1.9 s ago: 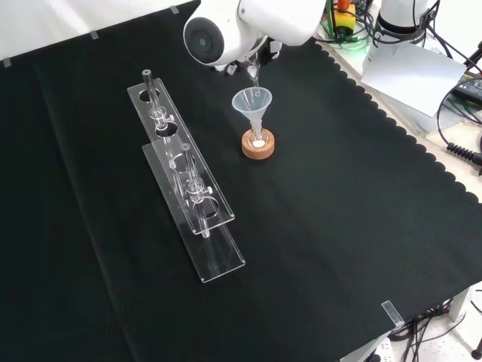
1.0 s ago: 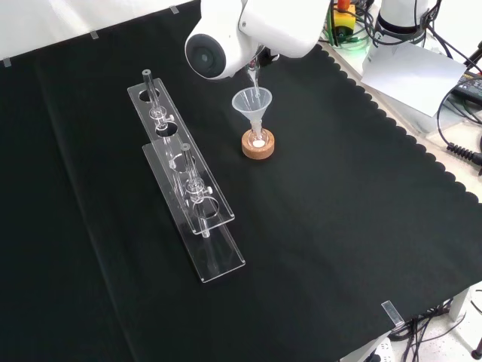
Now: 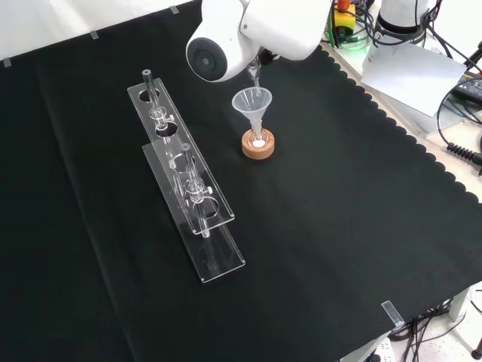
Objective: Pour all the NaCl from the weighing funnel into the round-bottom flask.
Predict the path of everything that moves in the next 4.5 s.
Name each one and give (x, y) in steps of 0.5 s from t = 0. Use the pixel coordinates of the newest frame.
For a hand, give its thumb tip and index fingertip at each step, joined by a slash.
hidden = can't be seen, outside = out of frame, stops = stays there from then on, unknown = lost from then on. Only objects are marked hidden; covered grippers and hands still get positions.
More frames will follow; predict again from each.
glass weighing funnel: (255, 70) (255, 71) (255, 72) (256, 72) (256, 72) (256, 73) (256, 73) (254, 70) (251, 66) (246, 63)
five-fingered robot hand: (266, 60)/(241, 68) (267, 60)/(242, 68) (267, 61)/(242, 69) (267, 61)/(242, 69) (267, 61)/(242, 69) (267, 62)/(242, 69) (267, 61)/(242, 69) (266, 60)/(241, 67) (262, 57)/(237, 64) (258, 54)/(232, 62)

